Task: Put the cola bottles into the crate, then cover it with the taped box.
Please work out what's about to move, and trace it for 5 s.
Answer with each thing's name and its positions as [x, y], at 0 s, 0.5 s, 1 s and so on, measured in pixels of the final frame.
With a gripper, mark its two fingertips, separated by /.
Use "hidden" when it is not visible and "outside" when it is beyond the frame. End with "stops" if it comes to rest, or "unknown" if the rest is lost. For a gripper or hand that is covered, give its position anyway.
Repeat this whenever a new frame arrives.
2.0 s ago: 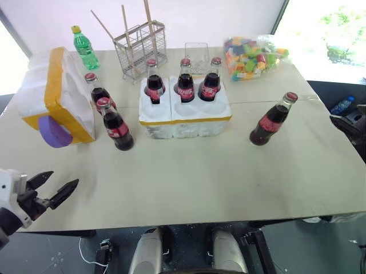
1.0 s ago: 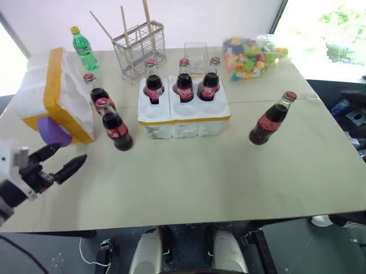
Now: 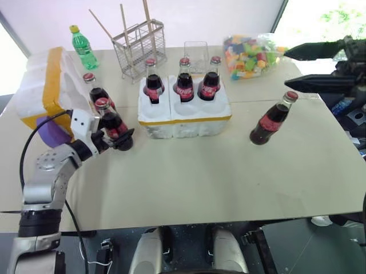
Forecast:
glass cola bottle: [116, 126] [117, 119] [135, 88] [183, 74] [190, 94] [190, 97] stops
glass cola bottle: [104, 101] [104, 101] [104, 101] [104, 101] [104, 101] [104, 101] [104, 101] [105, 101] [106, 101] [108, 97] [135, 79]
left gripper: [113, 118]/[134, 130] [115, 112]/[137, 120] [139, 84]/[159, 95] [188, 68]/[205, 81] [193, 88]/[210, 102] [155, 98]/[175, 108] [96, 109]/[120, 113] [98, 105]/[120, 109] [100, 100]/[121, 104] [104, 91]/[124, 96] [136, 75]/[154, 82]
right gripper: [284, 83]/[283, 54] [278, 86]/[279, 57] [275, 83]/[279, 55] [275, 78]/[282, 53] [272, 85]/[281, 59] [269, 90]/[277, 64] [268, 92]/[276, 66] [267, 89]/[275, 64] [266, 87]/[274, 62] [265, 85]/[273, 60] [267, 87]/[276, 63]

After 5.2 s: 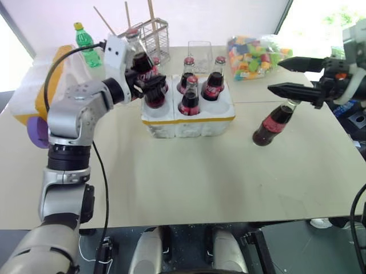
glass cola bottle: [146, 71] [153, 85] [158, 100] [155, 101] stops
glass cola bottle: [273, 121] [273, 121] [273, 121] [273, 121] [273, 121] [273, 121] [273, 116] [258, 96] [227, 85] [212, 100] [213, 100]
left gripper: [149, 68]/[166, 77] [155, 80]/[173, 92] [160, 93]/[177, 107] [167, 93]/[173, 120] [182, 102]/[185, 132] [191, 108]/[194, 136] [188, 103]/[193, 132] [183, 99]/[190, 127] [177, 100]/[186, 125] [169, 102]/[180, 128] [89, 121]/[101, 136]
right gripper: [267, 87]/[277, 63] [264, 92]/[274, 68] [261, 95]/[270, 70] [313, 106]/[326, 86] [296, 122]/[315, 110] [270, 128]/[291, 121] [262, 115]/[281, 110] [242, 98]/[260, 92] [212, 92]/[230, 81] [199, 108]/[218, 92] [228, 93]/[241, 69]

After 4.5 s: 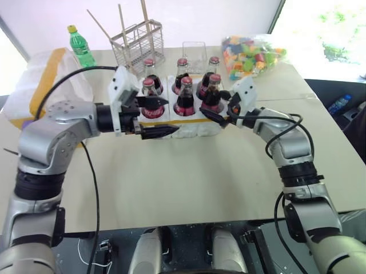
white foam box with yellow tape: [51, 97] [51, 97] [51, 97] [51, 96] [53, 94] [58, 89] [69, 54] [100, 15] [181, 44] [188, 66] [192, 79]
left gripper: [169, 102]/[180, 128] [89, 121]/[101, 136] [27, 135]/[39, 140] [46, 129]/[54, 135] [59, 127]/[65, 133] [60, 122]/[65, 128] [64, 81]/[70, 89] [81, 34]/[87, 43] [121, 49]/[124, 56] [125, 61]/[126, 80] [128, 69]/[128, 94]
right gripper: [199, 108]/[218, 92] [228, 93]/[241, 69] [250, 79]/[258, 49] [256, 81]/[266, 51] [263, 75]/[276, 42] [262, 75]/[275, 41] [260, 83]/[274, 54] [262, 92]/[277, 68] [268, 96]/[287, 76] [265, 98]/[282, 77] [263, 99]/[280, 78]

